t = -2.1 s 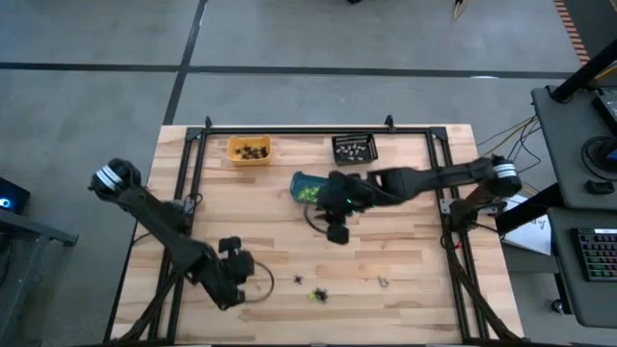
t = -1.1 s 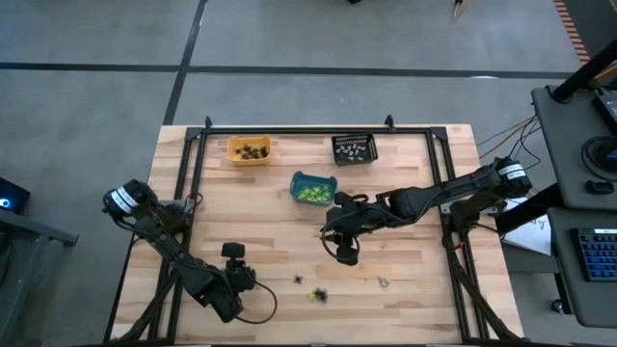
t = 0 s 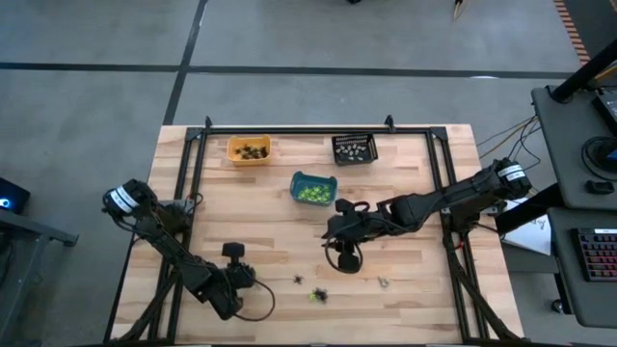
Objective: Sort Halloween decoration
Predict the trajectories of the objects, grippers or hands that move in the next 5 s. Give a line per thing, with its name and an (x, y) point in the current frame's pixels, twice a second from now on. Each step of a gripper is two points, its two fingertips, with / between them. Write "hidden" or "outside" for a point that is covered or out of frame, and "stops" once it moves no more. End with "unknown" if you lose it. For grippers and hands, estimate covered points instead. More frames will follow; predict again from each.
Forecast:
green toy spider: hidden (265, 268) (290, 270) (304, 268) (317, 267) (315, 262) (310, 242) hidden hidden (317, 196) (317, 196)
robot's left gripper: (251, 271)/(251, 271) (263, 267)/(263, 267) (289, 269)/(289, 269) (311, 271)/(311, 271) (317, 266)/(317, 266) (317, 265)/(317, 266) (300, 251)/(302, 260) (276, 252)/(279, 260) (269, 262)/(272, 269) (260, 272)/(261, 280) (258, 279)/(258, 289)
robot's right gripper: (323, 245)/(323, 240) (320, 257)/(319, 252) (315, 261)/(313, 250) (318, 271)/(313, 256) (318, 272)/(313, 257) (316, 265)/(315, 264) (311, 223)/(311, 223) (322, 187)/(323, 186) (320, 191)/(324, 184) (319, 202)/(323, 195) (319, 205)/(322, 198)

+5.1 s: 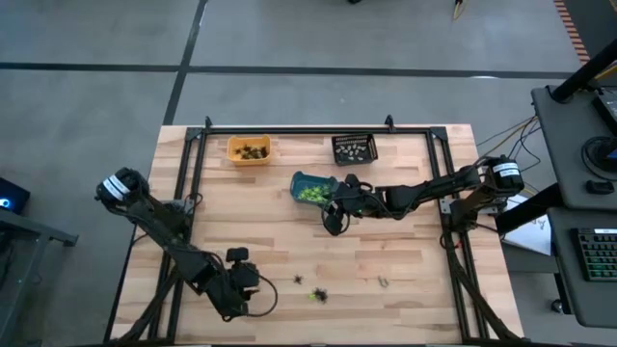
small gray skull decoration: hidden hidden hidden hidden (284, 276) (297, 275) (297, 267) (293, 262) (292, 262) (291, 260) (290, 257)
robot's left gripper: (258, 279)/(258, 290) (260, 277)/(260, 289) (260, 280)/(260, 285) (264, 283)/(264, 288) (288, 267)/(289, 271) (309, 267)/(309, 272) (300, 265)/(300, 269) (295, 260)/(294, 264) (295, 261)/(294, 265) (295, 260)/(294, 266) (293, 253)/(291, 268)
robot's right gripper: (319, 205)/(322, 198) (319, 205)/(322, 198) (319, 205)/(322, 198) (319, 204)/(322, 196) (320, 220)/(322, 211) (326, 238)/(326, 228) (320, 268)/(318, 258) (294, 270)/(292, 261) (291, 267)/(289, 259) (290, 263)/(290, 262) (289, 252)/(289, 251)

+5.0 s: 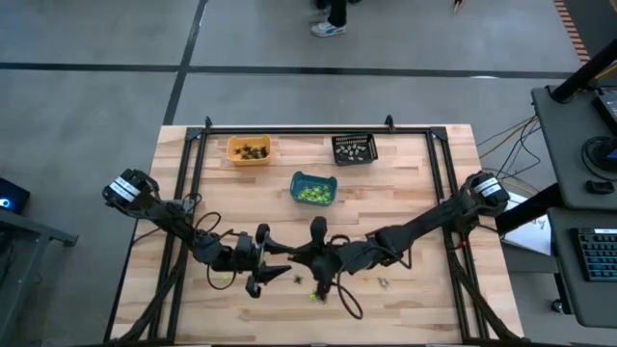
small gray skull decoration: (290, 257) hidden hidden hidden hidden hidden hidden hidden hidden (344, 150) (344, 150)
green toy spider: (228, 280) (228, 280) (228, 280) (228, 280) hidden hidden hidden hidden hidden (288, 295) (301, 296)
robot's left gripper: (293, 253)/(291, 268) (280, 240)/(280, 253) (282, 242)/(282, 255) (282, 243)/(282, 254) (275, 271)/(281, 281) (230, 270)/(240, 277) (222, 275)/(231, 281) (224, 277)/(229, 280) (239, 280)/(239, 280) (277, 283)/(277, 284) (299, 295)/(299, 295)
robot's right gripper: (289, 252)/(289, 251) (307, 178)/(308, 176) (349, 135)/(349, 135) (344, 140)/(350, 135) (334, 153)/(339, 147) (329, 169)/(333, 161) (328, 170)/(332, 163) (328, 170)/(332, 163) (327, 176)/(330, 168) (323, 213)/(324, 203) (313, 262)/(309, 251)

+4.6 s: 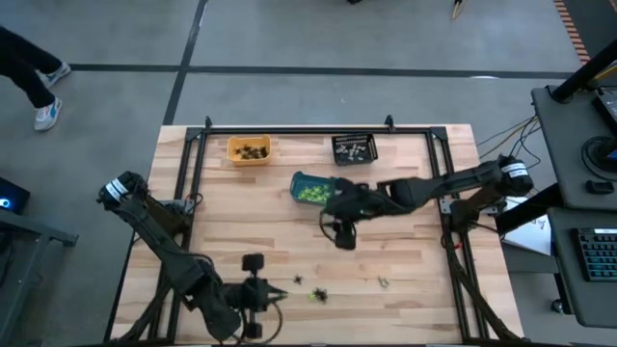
green toy spider: (288, 295) (302, 290) (307, 265) (308, 264) (308, 261) (304, 259) (299, 235) (299, 203) hidden (308, 193) (308, 194)
robot's left gripper: (286, 294)/(286, 294) (301, 285)/(301, 285) (305, 264)/(305, 264) (308, 260)/(308, 260) (309, 260)/(309, 260) (307, 254)/(310, 263) (298, 246)/(303, 260) (278, 212)/(284, 224) (273, 204)/(277, 215) (282, 197)/(285, 208) (286, 202)/(288, 213)
robot's right gripper: (321, 223)/(322, 212) (314, 267)/(310, 255) (305, 271)/(301, 260) (304, 269)/(300, 258) (303, 264)/(302, 262) (302, 264)/(302, 264) (299, 238)/(299, 238) (298, 180)/(298, 180) (312, 180)/(312, 180) (311, 182)/(311, 182) (314, 186)/(316, 180)

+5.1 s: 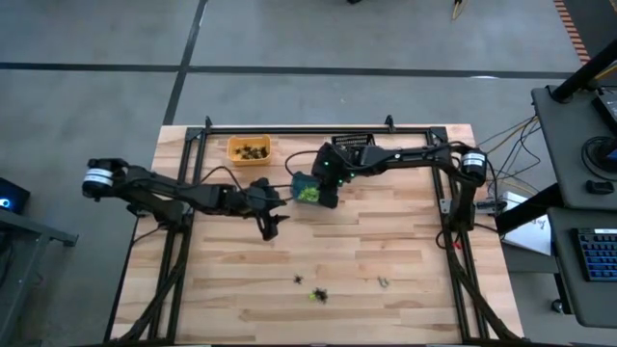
small black toy spider: (298, 280) (298, 280) (298, 280) (298, 280) (298, 280) (298, 280) (297, 277) (296, 272) (291, 255) (270, 205) hidden
robot's left gripper: (286, 205)/(289, 216) (274, 209)/(277, 220) (283, 226)/(284, 238) (296, 252)/(296, 264) (301, 269)/(300, 281) (296, 268)/(296, 280) (296, 271)/(296, 276) (296, 270)/(296, 270) (291, 253)/(291, 253) (270, 204)/(270, 204) (250, 153)/(250, 153)
robot's right gripper: (317, 188)/(319, 182) (337, 184)/(338, 178) (371, 217)/(372, 213) (377, 235)/(378, 230) (365, 242)/(364, 237) (364, 248)/(363, 243) (358, 256)/(357, 251) (355, 255)/(354, 250) (353, 253)/(352, 248) (343, 248)/(341, 243) (339, 235)/(338, 229)

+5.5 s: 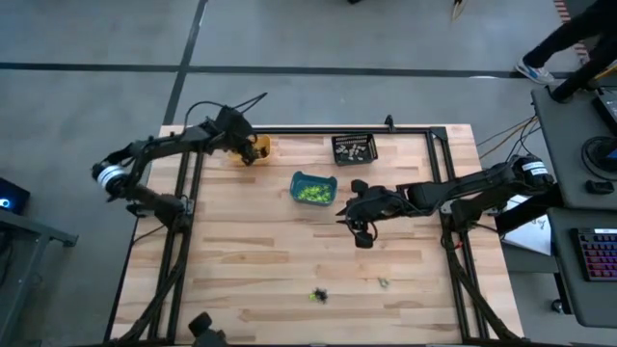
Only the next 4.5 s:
robot's left gripper: (250, 143)/(250, 143) (251, 145)/(251, 145) (250, 145)/(250, 145) (244, 142)/(248, 146) (261, 143)/(265, 148) (281, 171)/(284, 179) stops
robot's right gripper: (337, 221)/(336, 216) (336, 219)/(336, 214) (336, 219)/(336, 214) (336, 219)/(336, 214) (339, 236)/(339, 233) (357, 266)/(358, 263) (381, 281)/(384, 278) stops

